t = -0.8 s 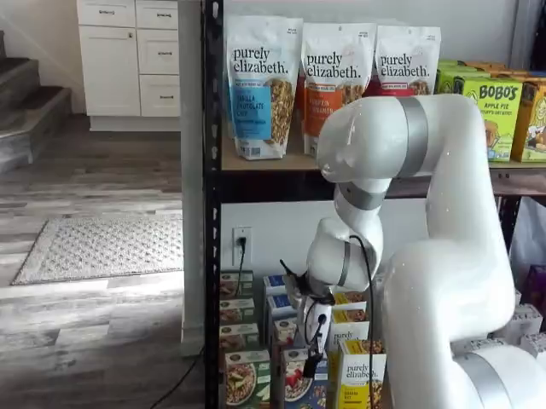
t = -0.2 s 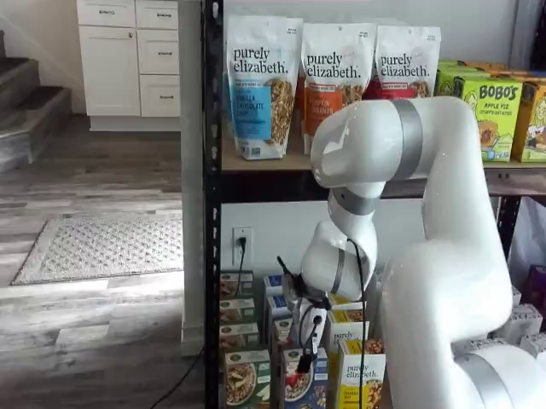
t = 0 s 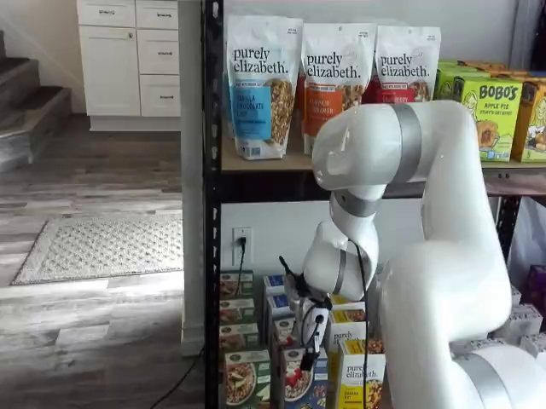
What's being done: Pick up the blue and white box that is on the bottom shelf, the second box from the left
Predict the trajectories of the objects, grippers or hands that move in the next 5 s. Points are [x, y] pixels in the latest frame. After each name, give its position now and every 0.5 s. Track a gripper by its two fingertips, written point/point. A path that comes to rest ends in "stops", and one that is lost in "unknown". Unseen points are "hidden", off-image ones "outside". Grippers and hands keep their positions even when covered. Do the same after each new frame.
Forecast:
blue and white cereal box: [304, 383] [304, 383] [304, 383] [304, 383] [304, 383] [305, 385] [305, 385] [308, 390] [311, 396] [315, 398] [320, 387]
robot gripper: [305, 370]/[305, 361] [306, 371]/[305, 362] [306, 375]/[305, 366] [305, 380]/[304, 371] [304, 385]/[303, 375] [304, 383]/[303, 374] [304, 381]/[303, 372] [306, 386]/[305, 376] [309, 392]/[308, 382] [313, 394]/[312, 384] [318, 380]/[317, 370]

